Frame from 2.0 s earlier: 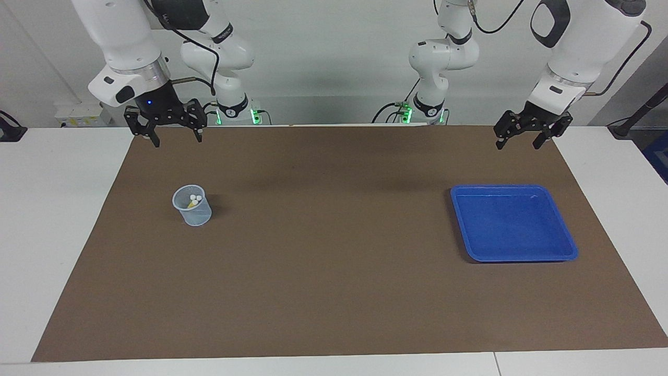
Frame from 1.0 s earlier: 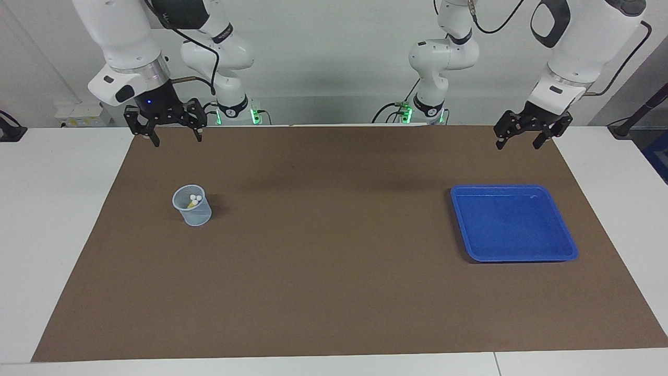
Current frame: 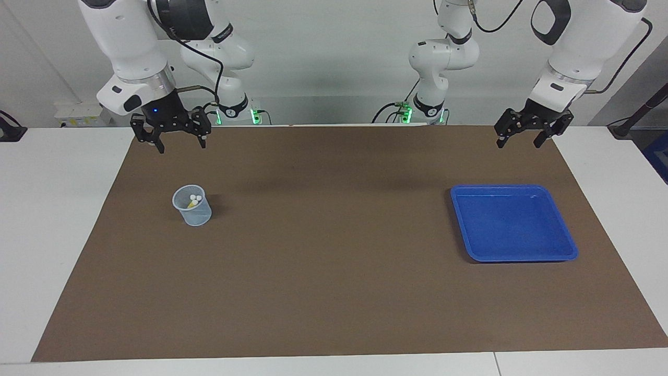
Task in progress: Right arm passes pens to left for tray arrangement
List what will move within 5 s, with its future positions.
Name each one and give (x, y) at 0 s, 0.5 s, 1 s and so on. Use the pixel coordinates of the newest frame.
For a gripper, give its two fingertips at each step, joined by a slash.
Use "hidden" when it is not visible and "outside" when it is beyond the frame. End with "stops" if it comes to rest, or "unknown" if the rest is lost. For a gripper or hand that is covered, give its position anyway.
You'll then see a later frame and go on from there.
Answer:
robot's left gripper: (502, 145)/(536, 144) (502, 144)/(536, 144) (501, 145)/(535, 144) (499, 143)/(534, 143) (500, 143)/(534, 143) (501, 144)/(535, 144) (500, 147)/(535, 146) (496, 148)/(530, 147) (489, 146)/(522, 146) (470, 144)/(500, 145) (440, 152)/(467, 150)
robot's right gripper: (164, 150)/(202, 145) (167, 161)/(205, 156) (174, 179)/(208, 176) (182, 193)/(211, 190) (179, 198)/(208, 195) (184, 199)/(207, 197) (187, 199)/(201, 198) (187, 200)/(198, 199) (184, 200)/(201, 199) (187, 201)/(198, 200) (179, 203)/(204, 202)

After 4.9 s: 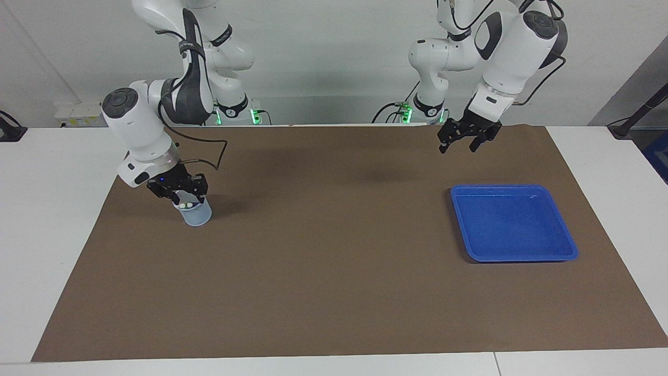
green pen: (193, 211) (193, 211) (193, 211) (193, 208) (191, 204) (187, 192) (190, 176) (241, 170) (293, 177) (330, 177) (350, 174)
robot's left gripper: (444, 151)/(472, 150) (427, 160)/(451, 156) (436, 161)/(459, 157) (441, 163)/(464, 158) (441, 163)/(464, 158) (441, 163)/(464, 158) (441, 163)/(464, 158) (436, 162)/(455, 156) (427, 164)/(430, 152) (413, 169)/(400, 155) (390, 168)/(378, 154)
robot's right gripper: (180, 203)/(201, 202) (181, 206)/(203, 205) (185, 207)/(204, 206) (188, 208)/(195, 208) (187, 207)/(193, 207) (179, 191)/(186, 191) (183, 177)/(191, 176) (231, 169)/(239, 168) (280, 176)/(285, 176) (317, 170)/(321, 170) (335, 166)/(338, 165)

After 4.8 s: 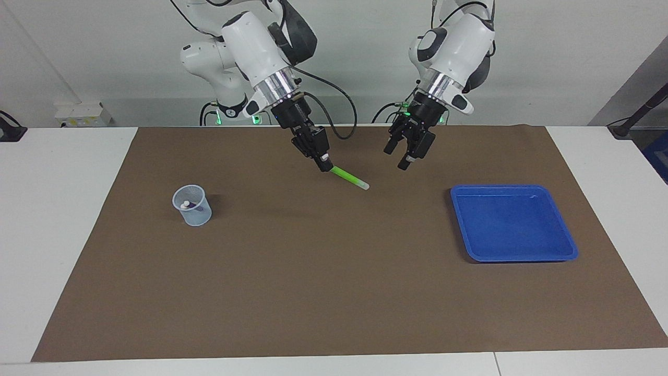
green pen: (347, 175) (355, 172) (361, 169) (361, 169) (361, 169) (361, 169) (361, 169) (361, 169) (360, 169) (358, 169) (369, 171)
robot's left gripper: (402, 168)/(388, 154) (374, 172)/(365, 157) (367, 168)/(361, 153) (371, 158)/(364, 144) (380, 162)/(369, 150) (374, 174)/(364, 159) (374, 177)/(364, 164) (367, 180)/(359, 169) (362, 179)/(360, 176) (359, 178)/(358, 175) (364, 180)/(364, 177)
robot's right gripper: (326, 170)/(330, 169) (339, 164)/(341, 163) (339, 163)/(341, 163) (339, 164)/(341, 163) (339, 164)/(341, 163) (339, 164)/(341, 163) (339, 164)/(341, 164) (339, 164)/(341, 164) (338, 165)/(340, 165) (337, 165)/(340, 164) (306, 169)/(323, 168)

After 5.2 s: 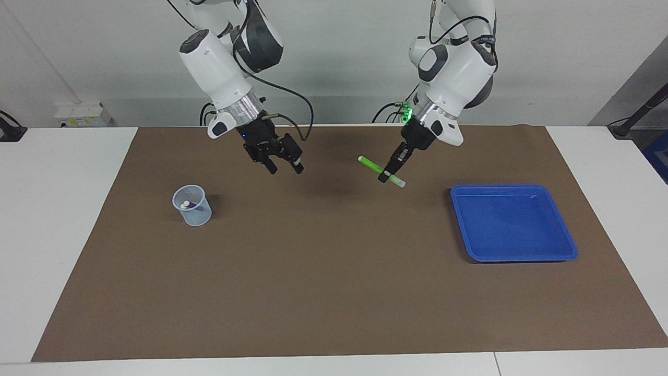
green pen: (382, 172) (425, 169) (465, 172) (482, 187) (485, 206) (484, 216) (491, 217) stops
purple pen: (193, 208) (193, 208) (193, 208) (193, 208) (193, 208) (193, 209) (194, 208) (194, 208) (190, 200) (196, 186) (234, 182)
robot's left gripper: (382, 181)/(384, 178) (424, 177)/(428, 176) (465, 178)/(470, 177) (481, 193)/(486, 193) (483, 212)/(488, 211) (480, 223)/(485, 223) (484, 222)/(495, 222) (479, 222)/(502, 220) (480, 220)/(506, 219) (486, 212)/(511, 209) (461, 209)/(475, 197)
robot's right gripper: (276, 172)/(300, 171) (209, 178)/(241, 174) (177, 196)/(208, 189) (182, 205)/(200, 200) (184, 206)/(201, 201) (186, 206)/(199, 202) (184, 206)/(195, 203) (188, 205)/(194, 203) (182, 200)/(188, 199) (178, 186)/(185, 184) (221, 179)/(227, 178)

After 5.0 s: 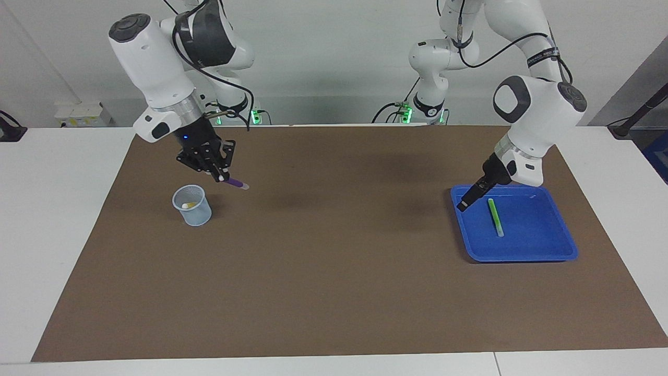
purple pen: (234, 182) (284, 185) (329, 185) (354, 185) (354, 185) (354, 185) (352, 185) (351, 184) (354, 185) (377, 189) (432, 184)
robot's left gripper: (461, 209)/(475, 197) (432, 209)/(429, 189) (399, 199)/(389, 178) (378, 192)/(368, 172) (369, 189)/(358, 172) (358, 187)/(347, 171) (355, 191)/(346, 178) (352, 190)/(350, 187) (351, 190)/(349, 187) (374, 197)/(374, 194) (424, 188)/(427, 186)
robot's right gripper: (221, 179)/(227, 178) (270, 185)/(275, 184) (326, 177)/(330, 177) (334, 175)/(337, 175) (334, 176)/(337, 176) (333, 176)/(336, 176) (332, 176)/(335, 176) (331, 178)/(334, 178) (329, 177)/(335, 177) (290, 181)/(313, 182) (238, 187)/(269, 183)

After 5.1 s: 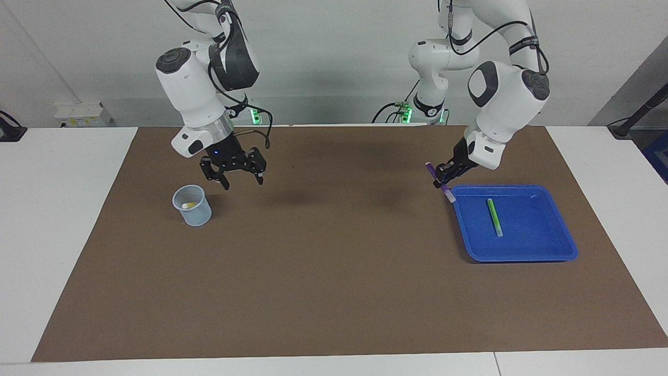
purple pen: (440, 183) (494, 183) (516, 194) (519, 209) (518, 213) stops
yellow pen: (192, 211) (192, 211) (192, 211) (192, 211) (192, 210) (192, 209) (192, 204) (184, 190) (206, 189) (259, 194) (305, 203)
robot's left gripper: (434, 187)/(438, 185) (493, 183)/(498, 183) (513, 197)/(518, 197) (515, 212)/(520, 212) (516, 219)/(521, 219) (510, 218)/(531, 218) (511, 217)/(537, 216) (498, 214)/(519, 206) (460, 213)/(464, 195) (443, 204)/(432, 182) (395, 197)/(384, 175)
robot's right gripper: (232, 187)/(263, 183) (177, 198)/(210, 188) (180, 209)/(203, 202) (171, 211)/(192, 205) (174, 211)/(191, 207) (182, 209)/(190, 207) (183, 204)/(189, 203) (168, 191)/(175, 190) (195, 189)/(202, 187) (244, 192)/(249, 192) (295, 198)/(298, 200)

